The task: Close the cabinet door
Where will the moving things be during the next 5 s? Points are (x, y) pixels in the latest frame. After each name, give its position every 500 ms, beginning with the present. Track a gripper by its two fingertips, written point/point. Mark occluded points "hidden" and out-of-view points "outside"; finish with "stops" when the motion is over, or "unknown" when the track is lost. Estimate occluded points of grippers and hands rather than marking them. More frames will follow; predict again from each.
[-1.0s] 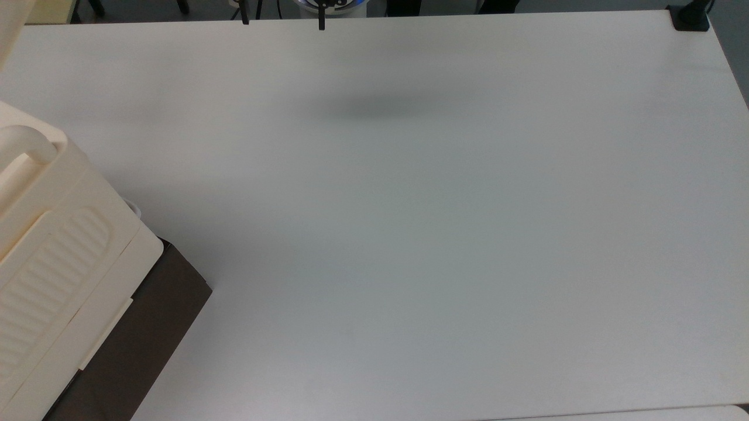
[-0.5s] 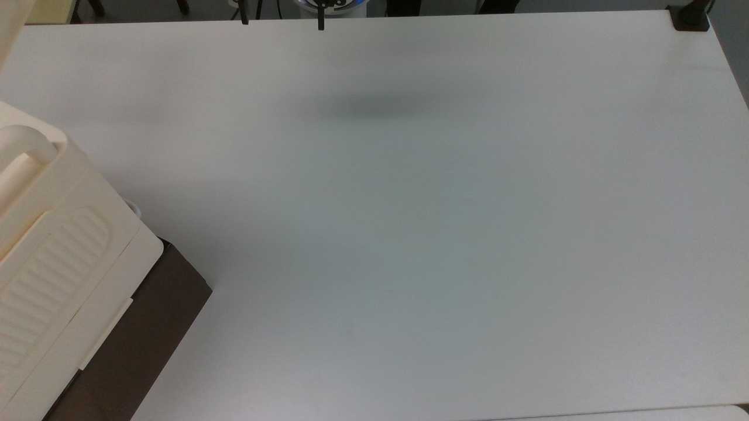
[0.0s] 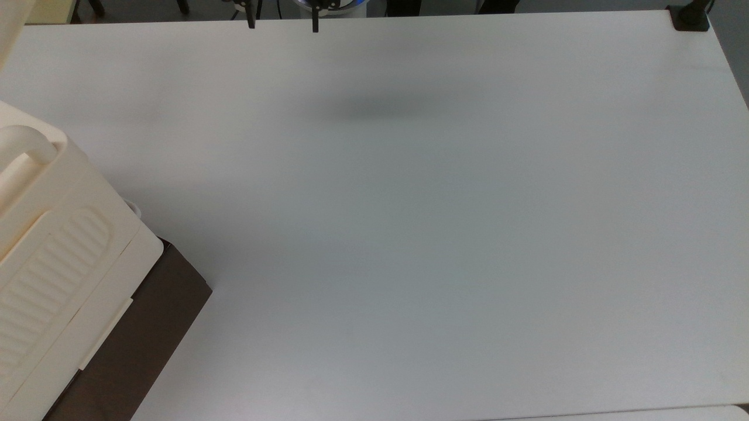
cream plastic cabinet door: (4, 23) (4, 23) (4, 23) (4, 23) (4, 23) (4, 23) (19, 23) (56, 94) hidden hidden hidden
gripper: (255, 23)/(315, 27) (273, 29)/(274, 29) outside outside outside outside outside (4, 9)/(5, 9) outside (73, 56)/(73, 56) (201, 40)/(201, 40)

